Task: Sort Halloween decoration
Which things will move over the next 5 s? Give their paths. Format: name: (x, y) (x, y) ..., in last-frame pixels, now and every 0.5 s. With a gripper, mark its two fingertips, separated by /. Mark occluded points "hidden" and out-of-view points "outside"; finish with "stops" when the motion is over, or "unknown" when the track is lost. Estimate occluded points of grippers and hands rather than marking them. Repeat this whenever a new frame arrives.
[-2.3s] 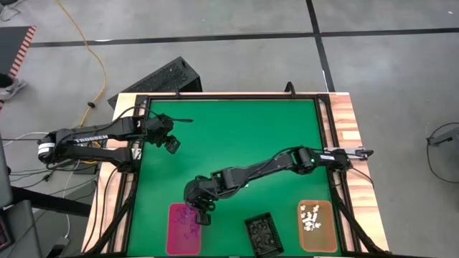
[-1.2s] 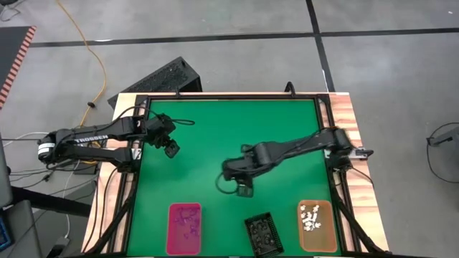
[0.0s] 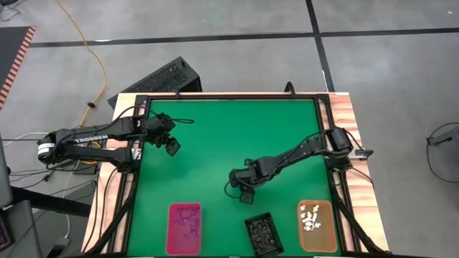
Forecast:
robot's left gripper: (171, 136)/(178, 142) (171, 135)/(177, 141) (173, 133)/(180, 138) (174, 133)/(181, 138) (173, 133)/(181, 138) (179, 138)/(185, 141) (175, 121)/(172, 131) (163, 122)/(162, 132) (175, 135)/(174, 144) (182, 147)/(180, 156) (174, 148)/(172, 157)
robot's right gripper: (242, 187)/(243, 182) (245, 187)/(245, 186) (284, 195)/(285, 193) (322, 220)/(323, 219) (322, 226)/(326, 221) (290, 210)/(294, 203) (272, 156)/(275, 147) (288, 148)/(289, 141) (290, 154)/(290, 148) (289, 153)/(290, 148) (294, 145)/(295, 140)

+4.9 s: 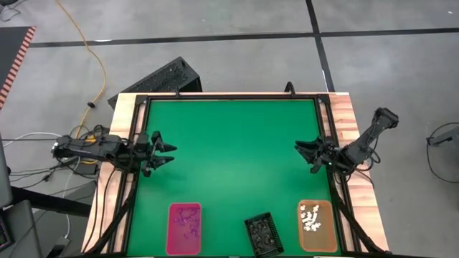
robot's left gripper: (177, 149)/(174, 158) (177, 145)/(176, 152) (178, 142)/(179, 150) stops

